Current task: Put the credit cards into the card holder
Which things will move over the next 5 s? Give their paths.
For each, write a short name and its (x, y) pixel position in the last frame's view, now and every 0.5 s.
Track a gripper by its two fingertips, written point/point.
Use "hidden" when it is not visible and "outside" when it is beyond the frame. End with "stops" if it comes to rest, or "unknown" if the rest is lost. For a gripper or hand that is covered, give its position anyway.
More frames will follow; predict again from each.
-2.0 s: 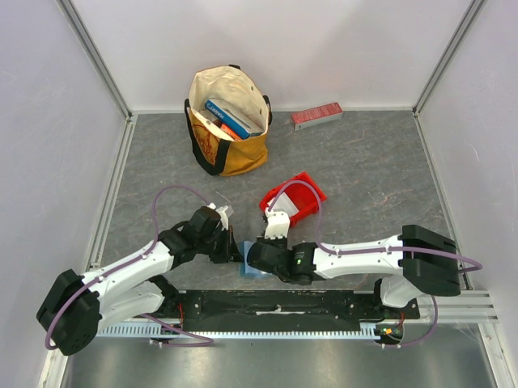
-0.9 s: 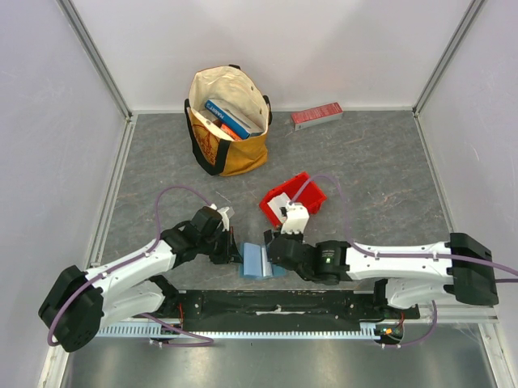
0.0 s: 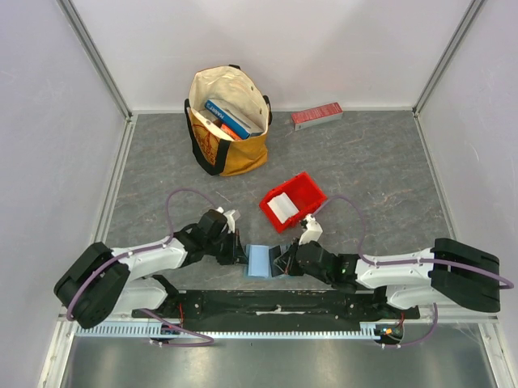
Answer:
black credit card: (276, 261) (282, 260) (282, 260) (282, 261) (284, 261) (281, 261) (277, 261) (275, 261) (272, 262) (267, 262) (261, 263)
robot's right gripper: (275, 261)/(275, 261) (280, 261)/(280, 261) (279, 260)/(279, 260) (281, 256)/(281, 256) (278, 262)/(278, 262) (279, 263)/(279, 263) (274, 262)/(274, 262) (269, 263)/(269, 263) (276, 257)/(288, 260) (266, 261)/(275, 262) (265, 261)/(268, 261)

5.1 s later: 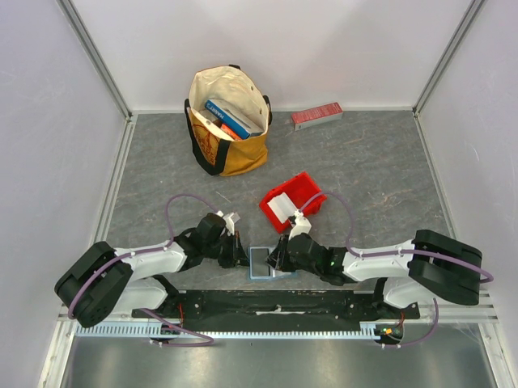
robot's right gripper: (265, 261)/(268, 261) (268, 248)/(277, 247) (279, 207)/(299, 205) (277, 197)/(297, 193) (276, 202)/(294, 199) (275, 203)/(290, 201) (278, 202)/(290, 200) (281, 199)/(290, 198) (281, 199)/(291, 197) (278, 203)/(292, 202) (280, 203)/(290, 202)

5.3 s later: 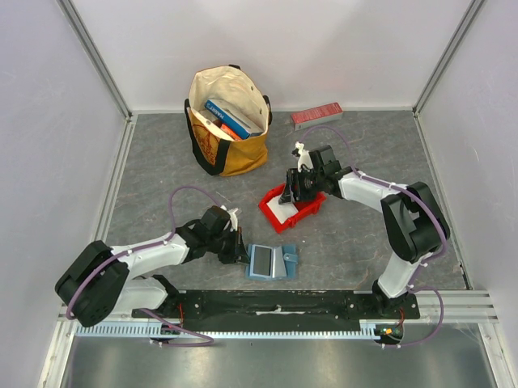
robot's right gripper: (281, 202)/(290, 201) (282, 201)/(289, 200) (286, 198)/(288, 198) (289, 198)/(289, 198) (290, 196)/(290, 196) (290, 196)/(290, 196) (290, 197)/(290, 197) (294, 197)/(294, 197) (289, 198)/(289, 198) (293, 203)/(294, 203) (297, 198)/(297, 198)

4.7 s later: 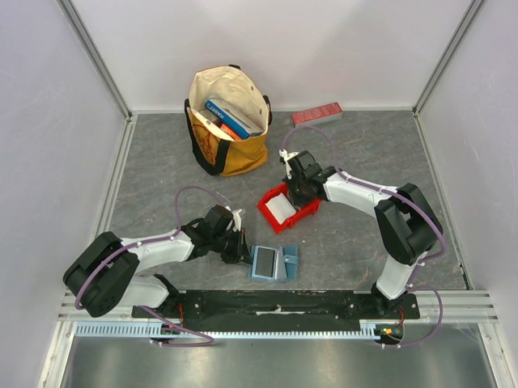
silver credit card: (295, 200) (299, 188) (283, 211) (259, 245) (260, 249) (260, 251) hidden (281, 258) (278, 260) (276, 263) (277, 265)
robot's right gripper: (294, 203)/(294, 203) (299, 184)/(299, 184) (282, 221)/(282, 221) (256, 251)/(256, 251) (258, 251)/(258, 251) (257, 252)/(257, 252) (262, 253)/(262, 253) (281, 255)/(281, 255) (283, 258)/(283, 258) (277, 262)/(277, 262) (279, 264)/(279, 264)

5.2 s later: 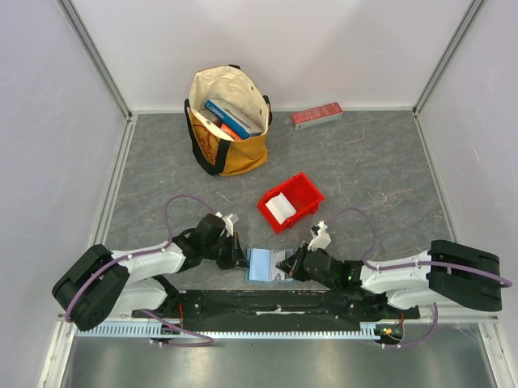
silver credit card: (278, 265) (276, 265) (275, 265) (273, 265) (272, 265) (272, 265) (272, 265) (268, 265) (264, 264) stops
robot's right gripper: (278, 265)/(278, 265) (274, 265)/(274, 265) (274, 263)/(274, 263) (270, 263)/(270, 263) (266, 259)/(275, 262) (261, 259)/(275, 260) (265, 261)/(281, 262) (264, 263)/(276, 264) (261, 263)/(271, 262) (267, 242)/(286, 241) (285, 207)/(309, 208)

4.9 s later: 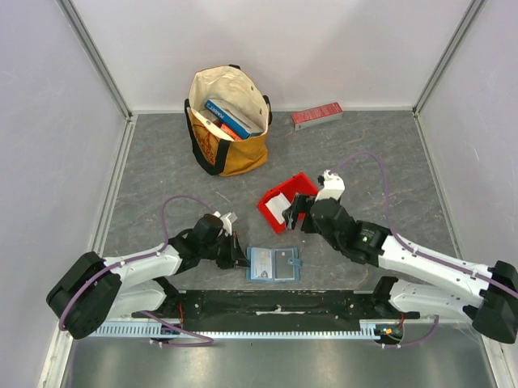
robot's right gripper: (285, 213)/(309, 213) (282, 200)/(305, 199) (275, 202)/(296, 200) (273, 200)/(293, 198) (270, 203)/(289, 201) (272, 202)/(288, 201) (279, 199)/(287, 198) (284, 198)/(285, 198) (279, 196)/(296, 195) (276, 201)/(292, 200) (280, 202)/(287, 201)

